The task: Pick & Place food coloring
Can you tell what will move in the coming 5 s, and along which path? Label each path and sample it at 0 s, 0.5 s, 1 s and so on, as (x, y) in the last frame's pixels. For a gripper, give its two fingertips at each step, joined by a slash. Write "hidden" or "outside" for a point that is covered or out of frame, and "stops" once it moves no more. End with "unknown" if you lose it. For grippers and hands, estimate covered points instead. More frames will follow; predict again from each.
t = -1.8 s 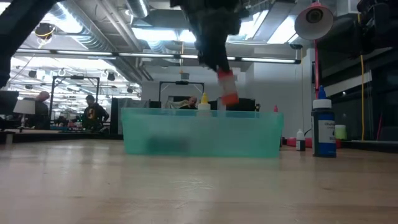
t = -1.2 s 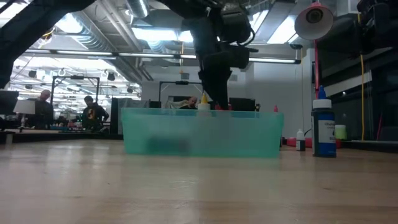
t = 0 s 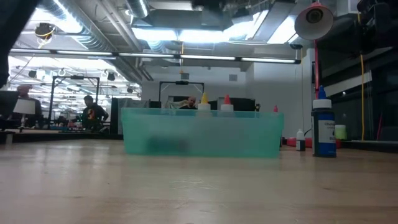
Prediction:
robot's left gripper: (222, 16)/(224, 7) outside (115, 9)/(115, 9) (98, 20)/(98, 20) (100, 56)/(100, 56) stops
robot's right gripper: (319, 42)/(319, 43) (319, 43)/(319, 43) (319, 48)/(319, 48) (319, 50)/(319, 50) (319, 50)/(319, 50) (319, 41)/(319, 42) (302, 43)/(306, 46) (279, 82)/(286, 83) (269, 96)/(278, 99) (271, 121)/(280, 122) (275, 124)/(280, 124)

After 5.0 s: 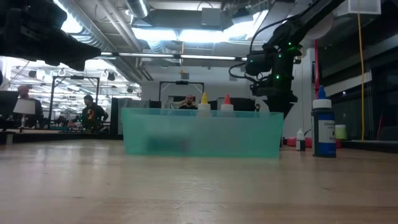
pink-capped food coloring bottle: (276, 128) (282, 101) (276, 61) (261, 83) (247, 106) (245, 120) (244, 123) stops
robot's right gripper: (275, 124)/(280, 124) (282, 96)/(285, 97) (281, 49)/(280, 56) (259, 49)/(257, 57) (250, 100)/(250, 104) (249, 116)/(250, 117) (250, 117)/(250, 117) (250, 117)/(251, 117) (259, 76)/(259, 77) (298, 30)/(300, 37) (343, 50)/(340, 56)

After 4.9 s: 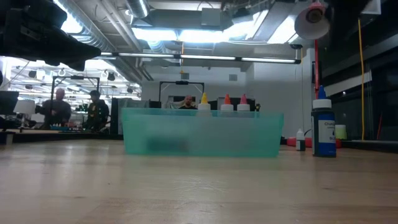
blue-capped food coloring bottle: (323, 124) (323, 124) (323, 124) (323, 124) (324, 116) (307, 29) (283, 16) (251, 57) (246, 102) (248, 116) (250, 122)
robot's right gripper: (336, 44)/(334, 49) (349, 77)/(347, 83) (320, 106)/(324, 111) (319, 121)/(323, 124) (325, 115)/(325, 119) (316, 18)/(312, 29) outside/(291, 7) (252, 51)/(251, 58) (240, 97)/(238, 99) (249, 117)/(247, 117) (250, 124)/(250, 124)

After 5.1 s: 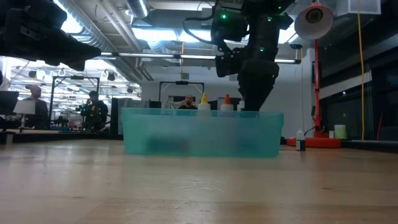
robot's right gripper: (250, 123)/(250, 124) (250, 109)/(250, 110) (260, 40)/(259, 45) outside outside outside outside outside outside outside outside

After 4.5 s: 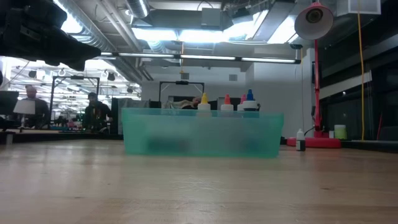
purple-capped food coloring bottle: hidden hidden hidden hidden (228, 51) (240, 88) (243, 110) (248, 118) (250, 121) stops
robot's right gripper: outside outside outside outside/(234, 2) (227, 53)/(229, 59) (246, 95)/(247, 98) (249, 119)/(251, 120) (250, 122)/(252, 123) (253, 127)/(256, 128) (250, 122)/(255, 124) (258, 69)/(262, 73)

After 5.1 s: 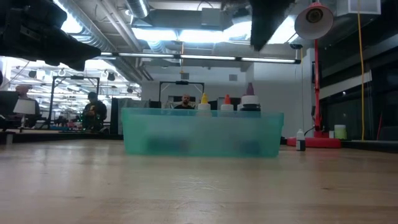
small white-capped dropper bottle: (300, 141) (300, 141) (300, 141) (300, 141) (300, 141) (300, 141) (300, 141) (300, 141) (296, 133) (271, 74) (259, 29)
robot's right gripper: (256, 49)/(260, 54) (301, 29)/(307, 35) (295, 67)/(307, 75) (286, 101)/(299, 103) (294, 131)/(306, 131) (291, 134)/(303, 134) (296, 139)/(303, 139) (298, 139)/(303, 139) (296, 131)/(298, 132) (274, 72)/(275, 74) (261, 24)/(262, 28)

